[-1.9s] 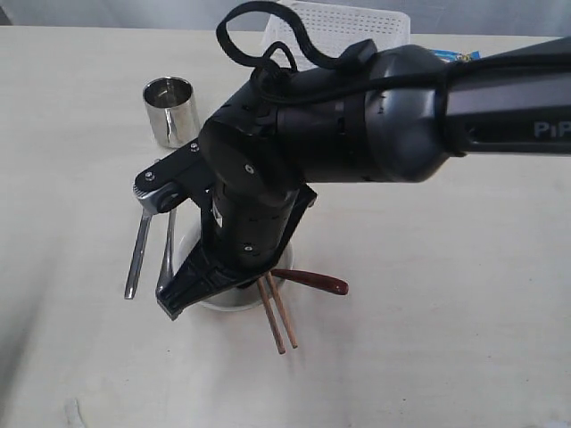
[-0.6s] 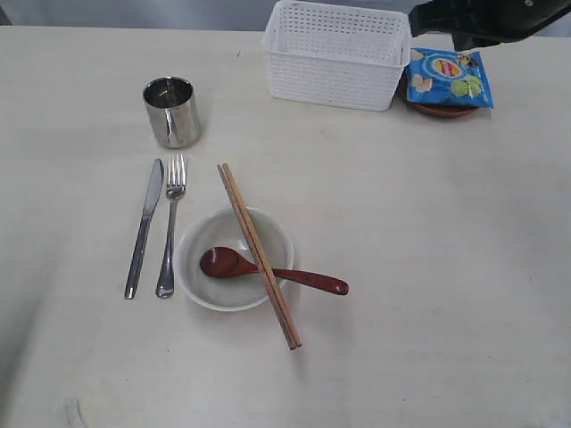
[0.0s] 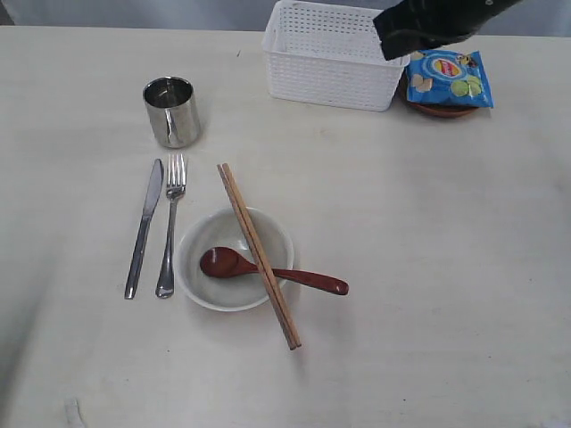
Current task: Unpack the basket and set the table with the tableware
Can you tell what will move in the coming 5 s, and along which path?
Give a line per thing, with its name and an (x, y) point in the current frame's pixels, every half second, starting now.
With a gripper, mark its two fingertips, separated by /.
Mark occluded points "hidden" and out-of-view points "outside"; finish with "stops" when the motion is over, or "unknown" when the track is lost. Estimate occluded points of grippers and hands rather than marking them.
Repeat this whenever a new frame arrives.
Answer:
white plastic basket: (336, 56) (336, 56) (347, 28) (357, 0) (490, 49) (565, 78) (521, 71) (442, 70) (389, 83) (389, 92) (415, 105)
blue chips bag: (448, 78) (448, 78) (457, 80) (466, 82) (466, 82) (464, 82) (426, 82) (350, 97) (293, 115) (272, 119) (272, 119)
brown wooden plate: (442, 87) (442, 87) (450, 89) (459, 91) (459, 91) (457, 91) (422, 91) (350, 108) (297, 124) (277, 131) (277, 131)
robot's right gripper: (384, 50)/(389, 49) (312, 40)/(343, 8) (325, 82)/(332, 71) outside outside (532, 72)/(534, 72) (468, 71)/(470, 71) (392, 82)/(393, 81) (334, 95)/(335, 95) (339, 95)/(340, 95) (352, 100)/(353, 100)

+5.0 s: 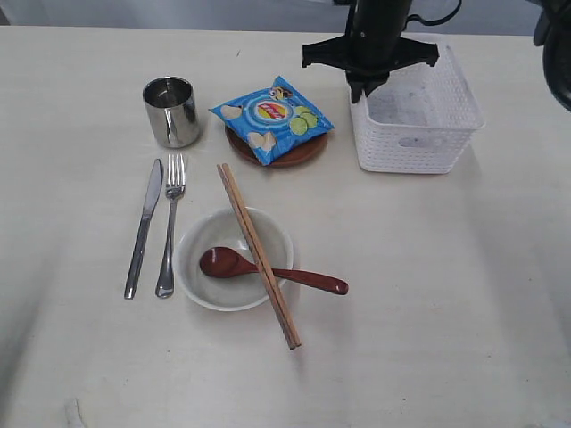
robot's right gripper: (352, 100)/(353, 100) (358, 98)/(359, 98) (359, 99)/(360, 99) (337, 105)/(362, 106) (355, 44)/(383, 41) outside (433, 28)/(433, 28) (458, 60)/(458, 60) (569, 32)/(569, 32) outside outside

